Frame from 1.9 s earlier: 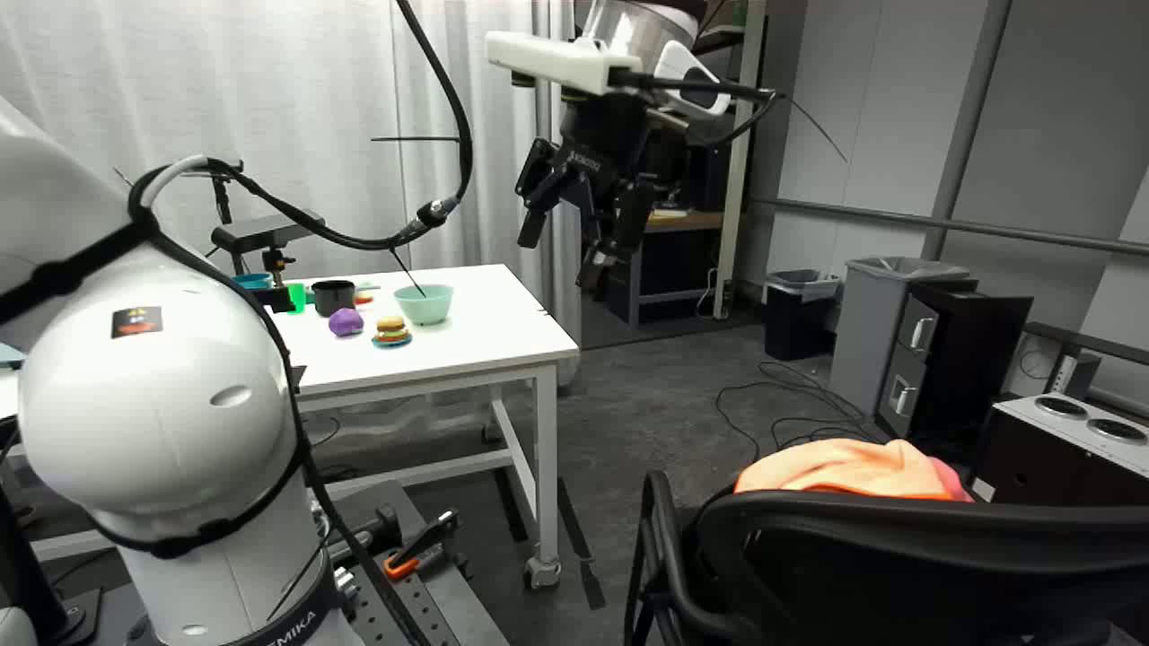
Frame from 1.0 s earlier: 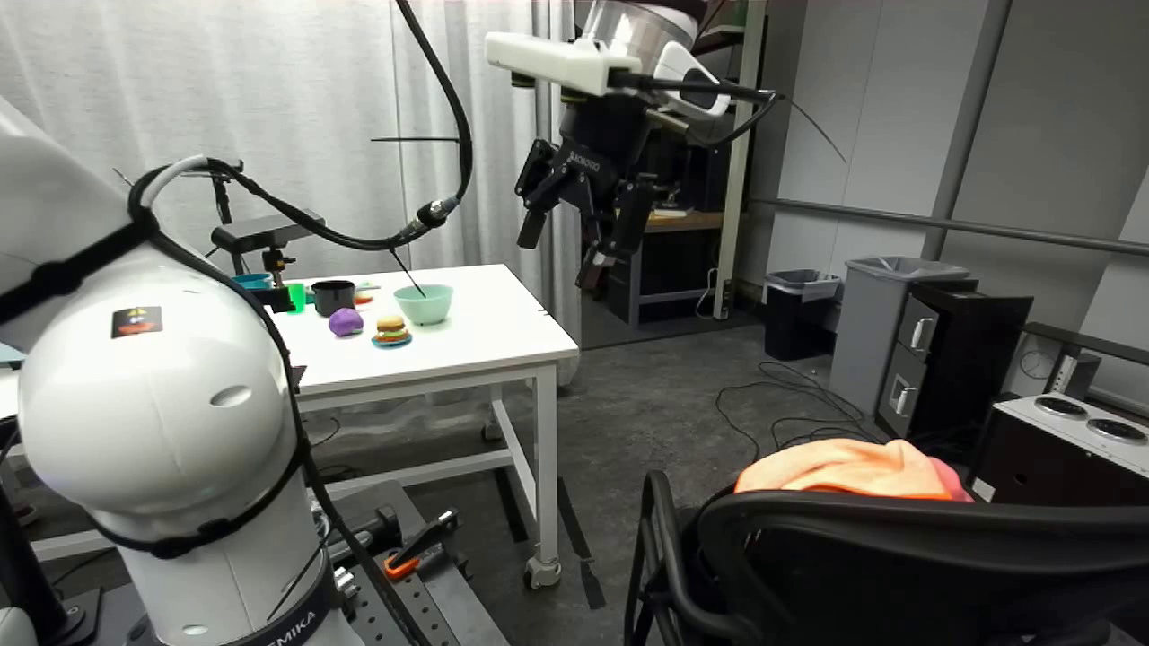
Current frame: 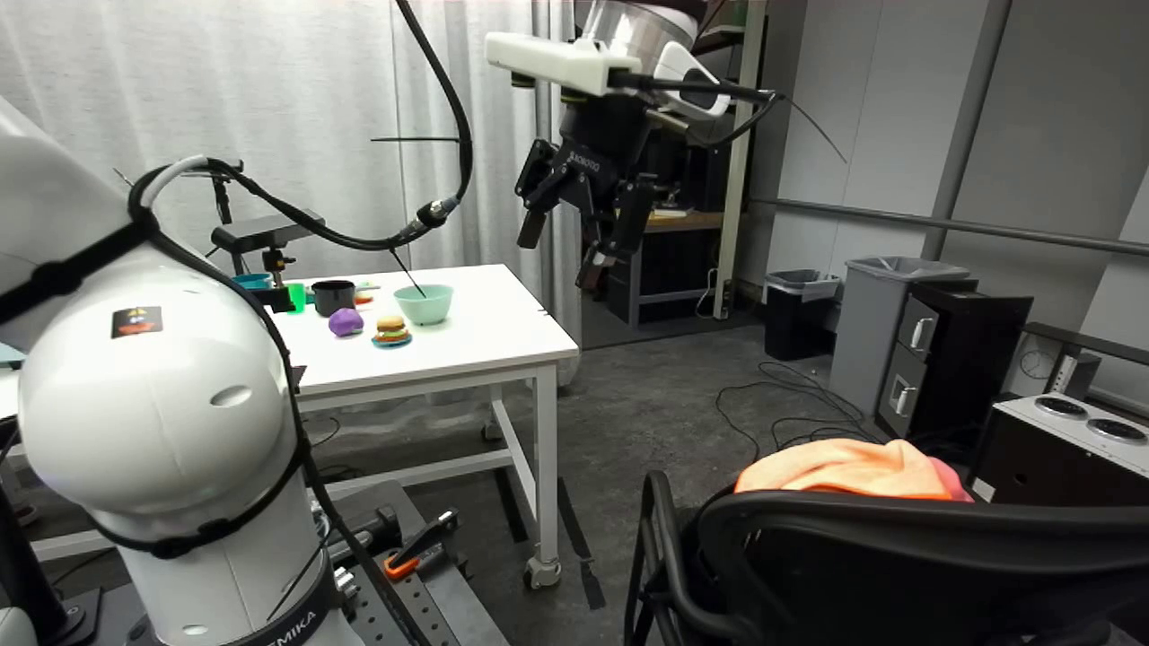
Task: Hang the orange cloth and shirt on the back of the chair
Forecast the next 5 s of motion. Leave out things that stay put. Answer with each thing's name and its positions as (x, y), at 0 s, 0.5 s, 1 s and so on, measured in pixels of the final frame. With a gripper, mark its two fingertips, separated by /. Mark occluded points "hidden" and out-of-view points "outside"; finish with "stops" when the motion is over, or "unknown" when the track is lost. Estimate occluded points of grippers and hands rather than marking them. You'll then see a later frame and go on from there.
gripper: (581, 285)/(528, 249) (581, 285)/(528, 249) (581, 285)/(528, 249) (601, 284)/(543, 251) (698, 273)/(627, 256) (772, 268)/(697, 256) (777, 267)/(701, 255) (796, 298)/(722, 283) (854, 369)/(776, 345) (892, 431)/(815, 399) (908, 476)/(833, 439)

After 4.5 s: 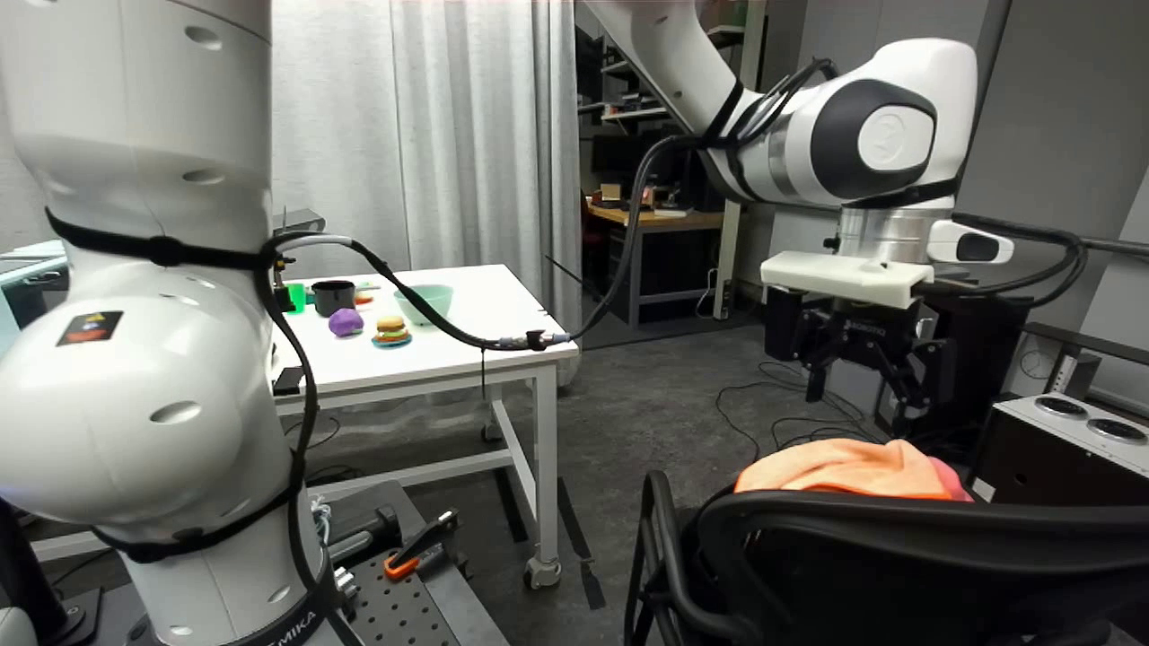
orange cloth: (840, 481) (840, 481) (840, 481) (837, 480) (833, 479) (829, 477) (829, 477) (828, 477) (824, 477) stops
gripper: (894, 435)/(816, 402) (910, 478)/(835, 441) (943, 493)/(865, 453) (926, 494)/(889, 474) (910, 482)/(907, 481) (880, 458)/(857, 446) (895, 457)/(832, 424) (891, 463)/(822, 426) (862, 472)/(806, 436) (837, 467)/(816, 453) (826, 458)/(826, 457)

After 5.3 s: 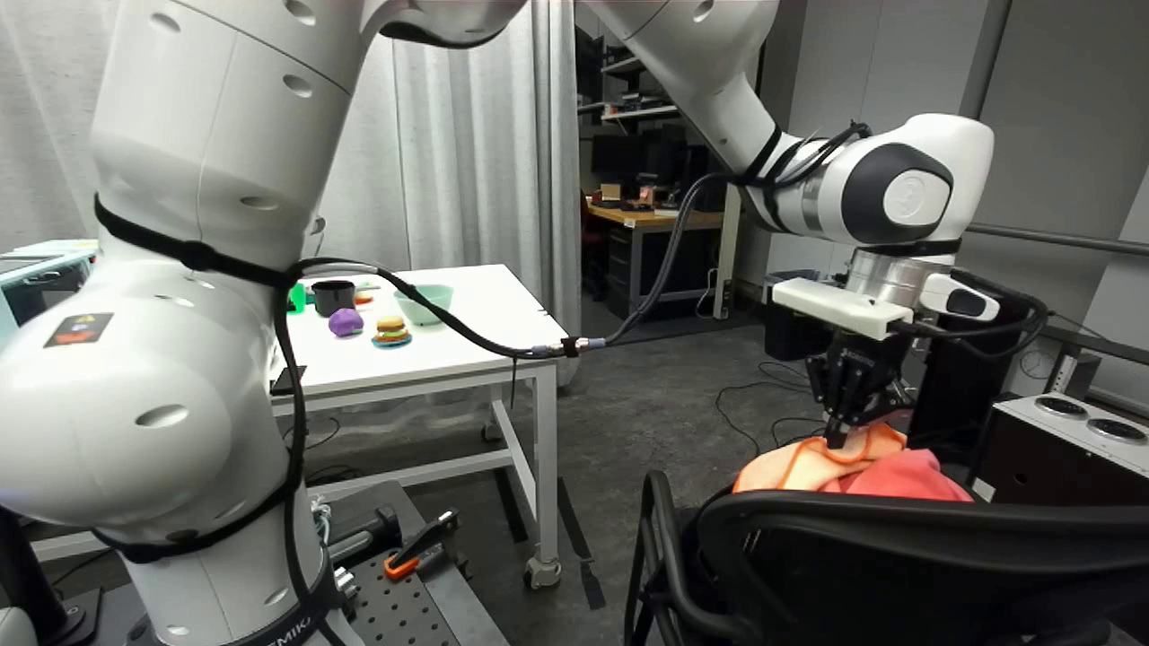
orange cloth: (817, 470) (821, 439) (831, 415) (883, 430) (908, 464) (908, 511) (908, 532) stops
gripper: (831, 446)/(830, 446) (831, 391)/(831, 391) (823, 354)/(823, 354) (875, 372)/(875, 371) (902, 422)/(902, 421) (909, 466)/(879, 436) (940, 471)/(872, 407) (958, 412)/(884, 360) (966, 377)/(891, 339) (979, 426)/(905, 386) (957, 475)/(889, 432)

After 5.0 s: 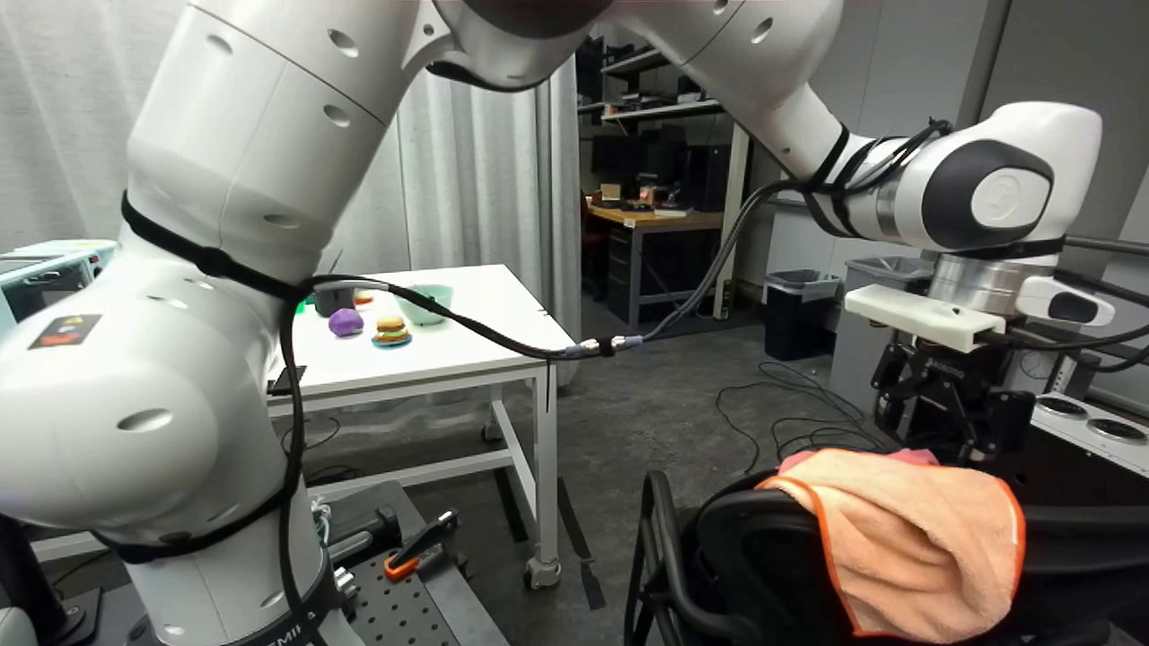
red shirt: (887, 502) (887, 502) (887, 502) (903, 462) (976, 405) (1032, 380) (1073, 395) (1091, 432) (1107, 462) (1111, 518) (1109, 546)
gripper: (957, 475)/(889, 432) (936, 490)/(889, 459) (922, 466)/(915, 461) (943, 381)/(940, 379) (1020, 258)/(1017, 257) (1131, 183)/(1127, 182) outside outside outside outside outside

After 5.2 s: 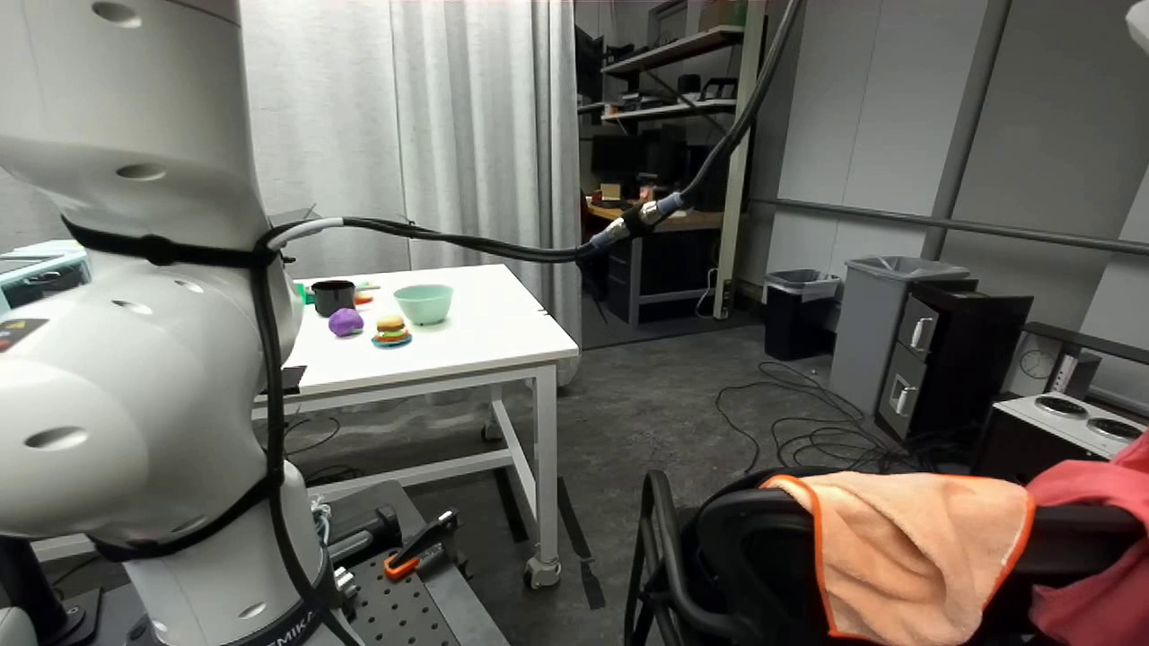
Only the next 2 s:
gripper: outside outside/(1135, 197) outside/(1077, 213) (1074, 271)/(983, 210) (1038, 275)/(953, 211)

